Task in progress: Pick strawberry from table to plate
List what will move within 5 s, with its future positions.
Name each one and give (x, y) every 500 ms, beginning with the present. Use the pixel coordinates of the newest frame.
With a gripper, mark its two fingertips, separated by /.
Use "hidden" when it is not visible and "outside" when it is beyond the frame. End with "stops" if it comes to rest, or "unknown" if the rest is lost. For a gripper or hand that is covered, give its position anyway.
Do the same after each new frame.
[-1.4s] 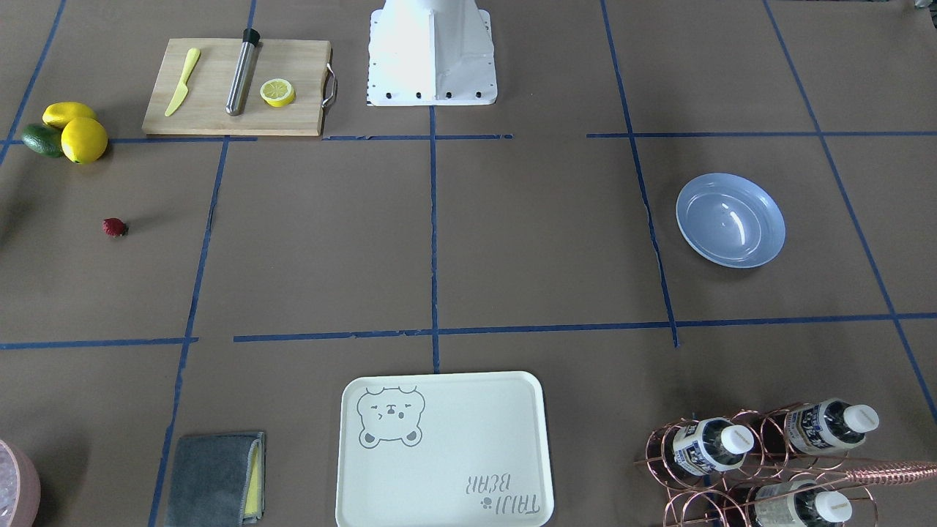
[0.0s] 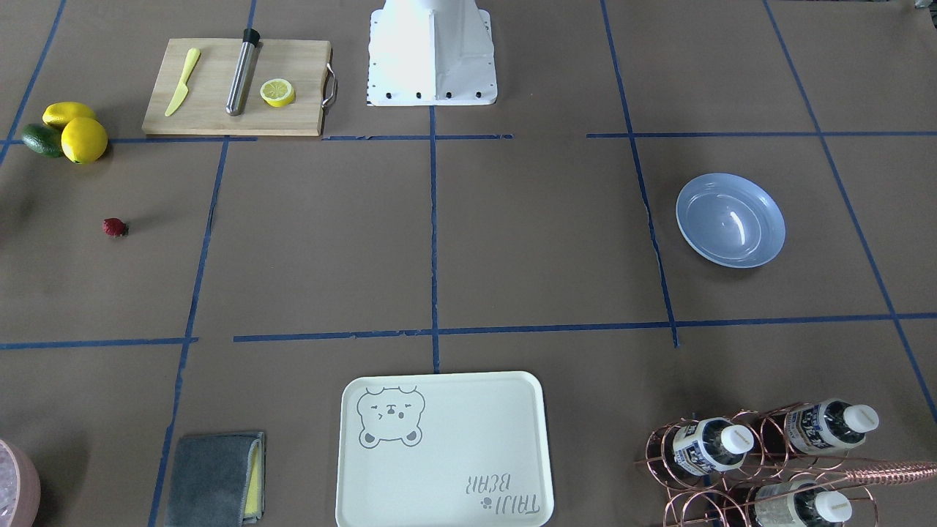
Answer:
blue plate: (729, 220) (729, 220) (729, 220) (718, 220) (651, 226) (585, 231) (470, 222) (440, 220) stops
robot's left gripper: outside (854, 267)/(805, 243) (796, 258)/(765, 248) (777, 251)/(765, 247) (744, 240)/(742, 239) (655, 255)/(652, 254) (510, 246)/(507, 245) (486, 245)/(483, 244) (485, 246)/(477, 242) (562, 257)/(516, 235) (845, 280)/(775, 256)

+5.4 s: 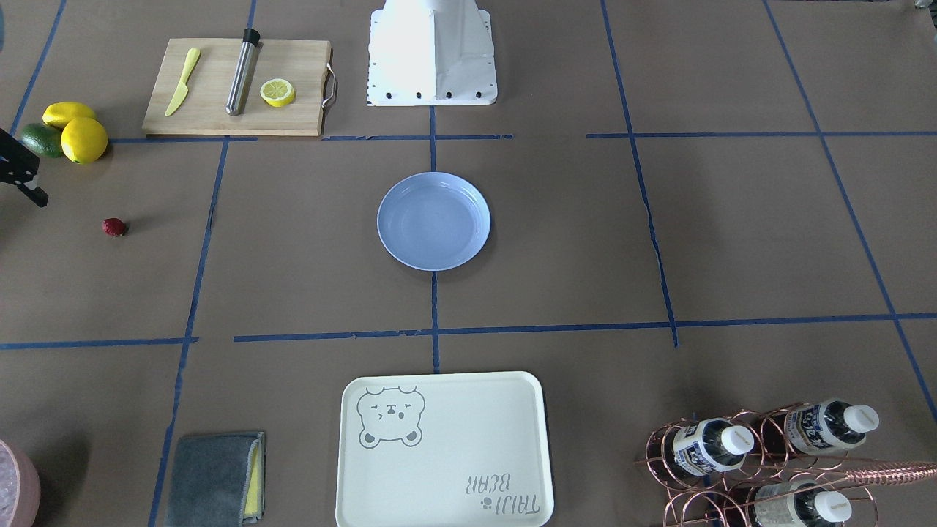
red strawberry: (114, 227) (114, 227) (114, 227) (114, 227) (114, 227) (117, 226) (129, 224) (141, 221) (289, 208) (415, 200) (422, 210)
robot's right gripper: (41, 205)/outside (125, 202)/(61, 219) (152, 208)/(91, 220) (141, 222)/(82, 234) (128, 228)/(77, 237) (129, 230)/(86, 239) (132, 230)/(113, 234) (207, 223)/(187, 227) (355, 204)/(335, 206) (437, 212)/(419, 213) (445, 232)/(428, 232)

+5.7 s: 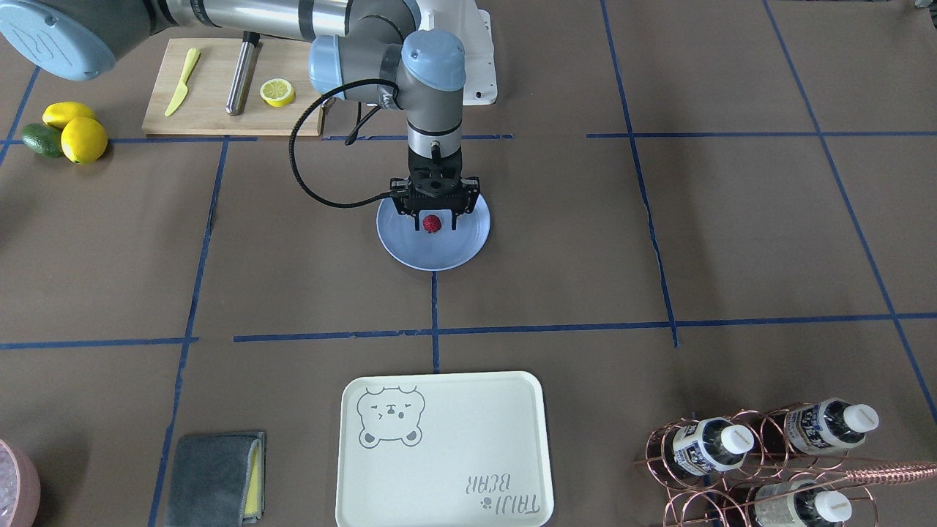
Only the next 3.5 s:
robot's right gripper: (451, 231)/(415, 232) (333, 242)/(270, 252) (21, 284)/outside outside outside outside stops

